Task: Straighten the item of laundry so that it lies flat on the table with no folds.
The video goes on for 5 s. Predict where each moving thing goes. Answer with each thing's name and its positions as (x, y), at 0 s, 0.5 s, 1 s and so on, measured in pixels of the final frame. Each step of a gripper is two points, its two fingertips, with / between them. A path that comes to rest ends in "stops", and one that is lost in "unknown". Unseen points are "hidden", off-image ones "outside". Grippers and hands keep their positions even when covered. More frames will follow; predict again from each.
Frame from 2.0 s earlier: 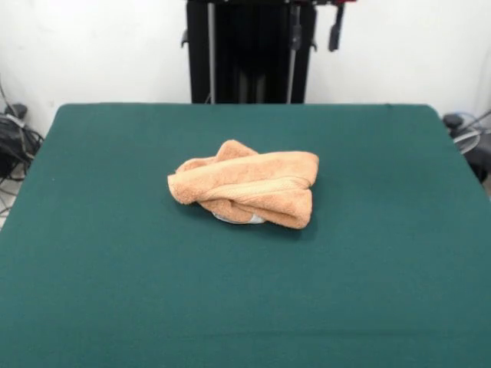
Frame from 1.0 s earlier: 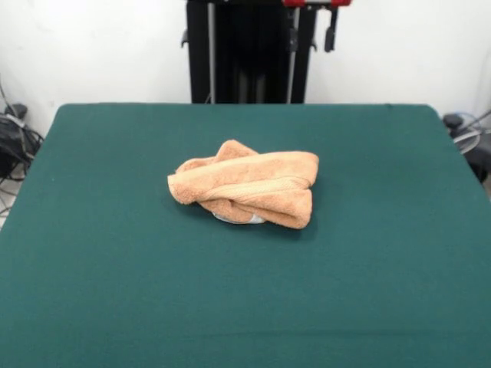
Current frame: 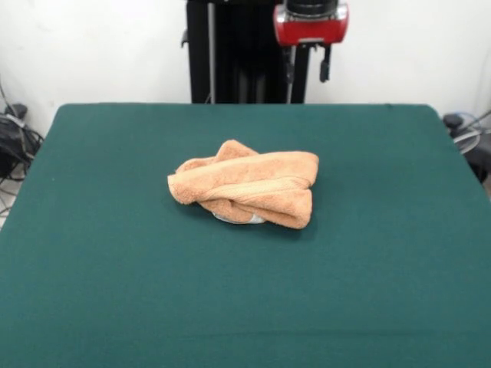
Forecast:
gripper: (324, 79)/(298, 81) (323, 87)/(297, 89) (310, 88)/(284, 90) (303, 89)/(277, 91) (299, 97)/(273, 99) (297, 111)/(271, 114) (297, 123)/(271, 126) (291, 132)/(264, 136) (287, 139)/(262, 143) (292, 140)/(267, 144) (292, 140)/(267, 144)

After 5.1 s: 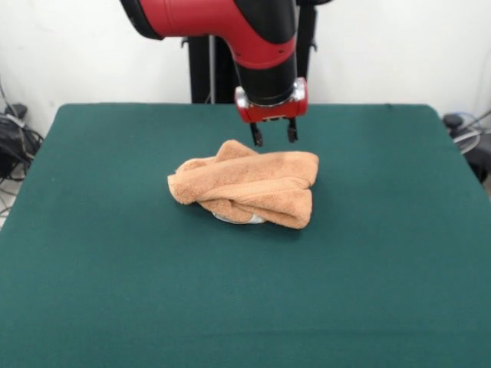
gripper: (292, 140)/(267, 144) (296, 143)/(272, 147) (294, 157)/(269, 162) (296, 158)/(271, 162) (293, 156)/(268, 160) (281, 142)/(255, 145) (276, 139)/(249, 142) (288, 138)/(261, 142) (289, 141)/(262, 146) (289, 145)/(262, 150) (287, 145)/(259, 150)

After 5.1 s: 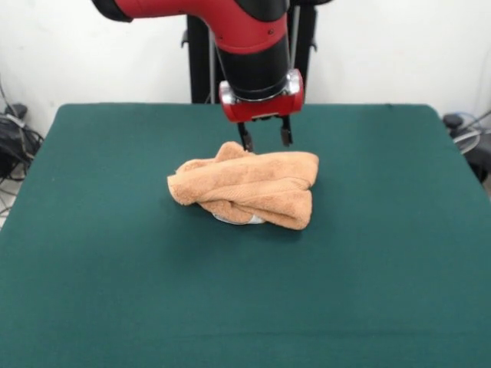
gripper: (286, 144)/(258, 150) (277, 149)/(248, 154) (276, 165)/(247, 170) (287, 170)/(259, 175) (299, 170)/(270, 175) (309, 172)/(280, 178) (315, 184)/(288, 190) (316, 188)/(288, 195) (316, 194)/(289, 201) (317, 197)/(289, 204) (303, 200)/(303, 200)

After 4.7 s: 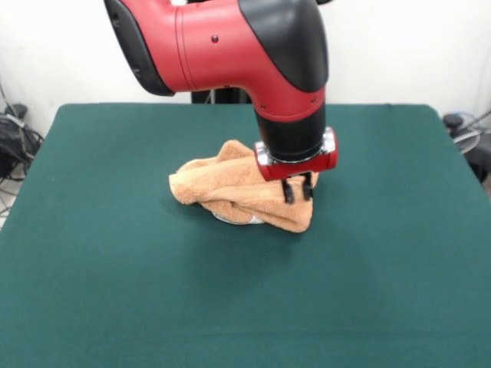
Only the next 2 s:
gripper: (312, 198)/(293, 203) (303, 201)/(303, 201) (311, 205)/(306, 206) (322, 204)/(294, 210) (323, 204)/(295, 211)

